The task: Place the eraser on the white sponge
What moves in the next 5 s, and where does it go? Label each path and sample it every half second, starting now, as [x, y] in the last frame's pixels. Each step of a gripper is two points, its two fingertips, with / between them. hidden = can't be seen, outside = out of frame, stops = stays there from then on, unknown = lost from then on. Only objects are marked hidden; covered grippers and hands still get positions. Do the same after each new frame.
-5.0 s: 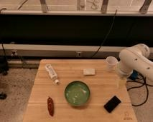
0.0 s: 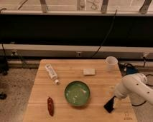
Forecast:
robot's right gripper: [114, 106]/[109, 89] [114, 107]/[109, 90] [114, 108]/[108, 91] [113, 108]/[108, 91] [113, 109]/[107, 92] [113, 109]/[107, 92] stops

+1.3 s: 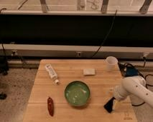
robot's right gripper: [113, 108]/[108, 91] [113, 109]/[107, 91] [113, 109]/[107, 92] [113, 109]/[107, 92] [112, 110]/[106, 93] [112, 110]/[106, 93] [112, 110]/[106, 93] [112, 110]/[106, 93] [112, 110]/[107, 93] [112, 112]/[104, 95] [110, 109]/[104, 99]

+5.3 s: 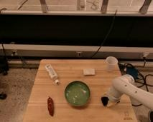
robot's right gripper: [108, 106]/[106, 102] [107, 104]/[107, 103] [107, 104]/[107, 103] [109, 104]/[108, 103] [110, 101]/[109, 100] [113, 106]/[106, 96] [115, 109]/[105, 93] [115, 105]/[106, 92] [115, 107]/[105, 92] [114, 108]/[103, 92] [113, 109]/[103, 93]

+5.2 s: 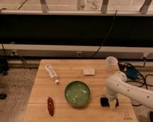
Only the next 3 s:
black eraser: [109, 102] [109, 101] [112, 98] [117, 91] [118, 84] [115, 80] [111, 76]
robot's right gripper: [111, 108]/[103, 95] [107, 103]/[106, 100] [109, 100]/[108, 99] [118, 93]/[117, 92] [117, 85]/[116, 84] [114, 81]/[113, 80] [109, 77]/[108, 76]

